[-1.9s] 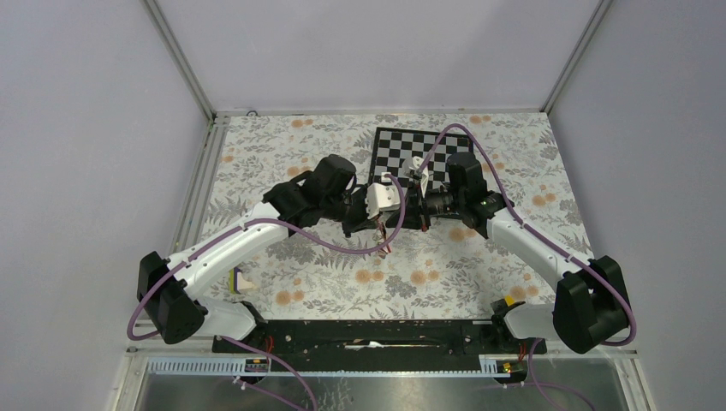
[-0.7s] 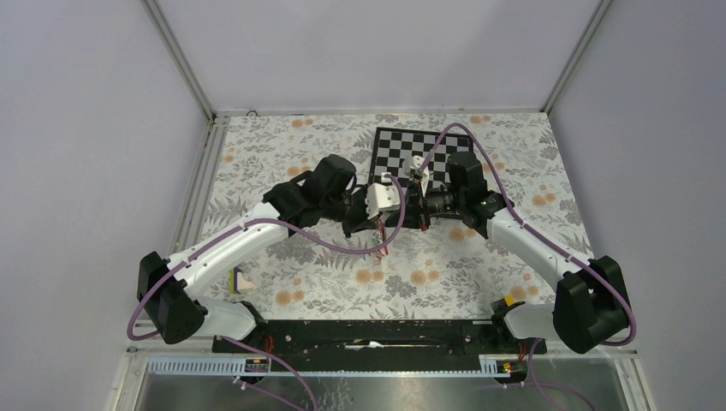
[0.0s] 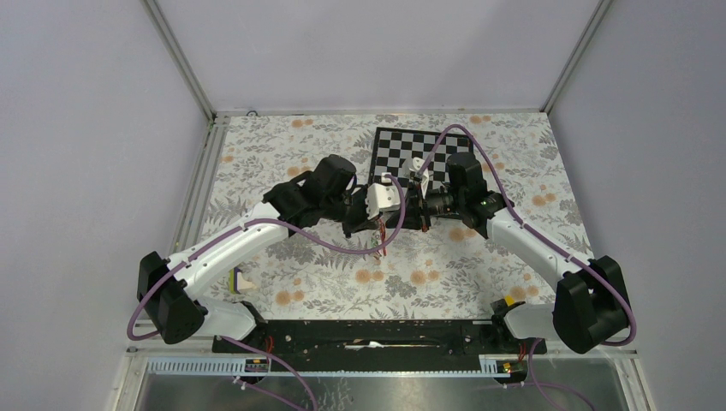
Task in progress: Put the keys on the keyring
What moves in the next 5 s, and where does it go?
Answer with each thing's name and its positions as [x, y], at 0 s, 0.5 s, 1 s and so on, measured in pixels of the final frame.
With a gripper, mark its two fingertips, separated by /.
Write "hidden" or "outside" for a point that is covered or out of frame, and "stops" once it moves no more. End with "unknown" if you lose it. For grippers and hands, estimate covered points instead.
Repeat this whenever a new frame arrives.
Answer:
robot's left gripper: [378, 227]/[378, 227] [379, 227]/[379, 227] [378, 228]/[378, 228] [379, 230]/[379, 230] [383, 235]/[383, 235] [390, 234]/[390, 234] [392, 233]/[392, 233] [391, 232]/[391, 232] [391, 231]/[391, 231] [392, 225]/[392, 232] [391, 219]/[391, 229]
robot's right gripper: [386, 224]/[386, 224] [386, 224]/[386, 224] [386, 225]/[386, 225] [385, 228]/[385, 228] [393, 236]/[393, 222] [396, 237]/[396, 225] [396, 235]/[395, 227] [395, 233]/[395, 230] stops

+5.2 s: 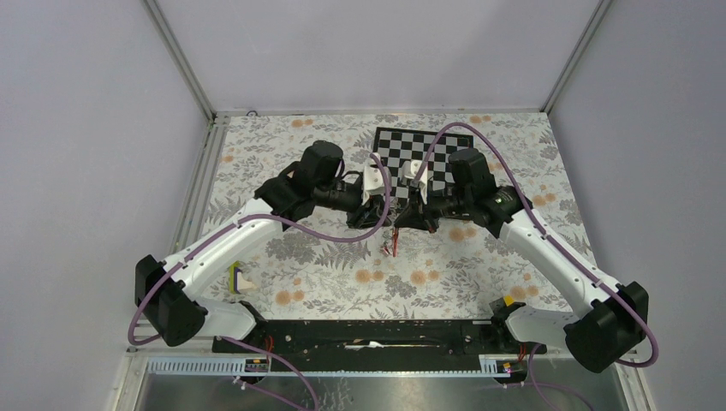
robot's left gripper: [391, 213]/[391, 223] [394, 209]/[394, 219] [395, 216]/[395, 223] [396, 217]/[396, 222] [396, 223]/[396, 223] [399, 224]/[399, 224] [400, 224]/[400, 224] [400, 220]/[400, 220] [398, 214]/[398, 222] [403, 215]/[403, 228] [406, 220]/[405, 227]

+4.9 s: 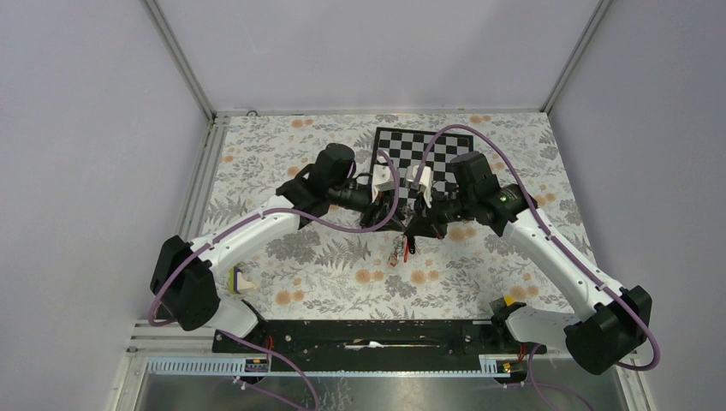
robot's right gripper: [405, 232]/[405, 232] [405, 232]/[405, 232] [405, 231]/[406, 231] [404, 233]/[405, 225] [403, 232]/[404, 226] [401, 232]/[402, 226] [405, 235]/[407, 222] [407, 223]/[409, 213] [403, 223]/[404, 216] [402, 225]/[403, 222] [402, 223]/[402, 223]

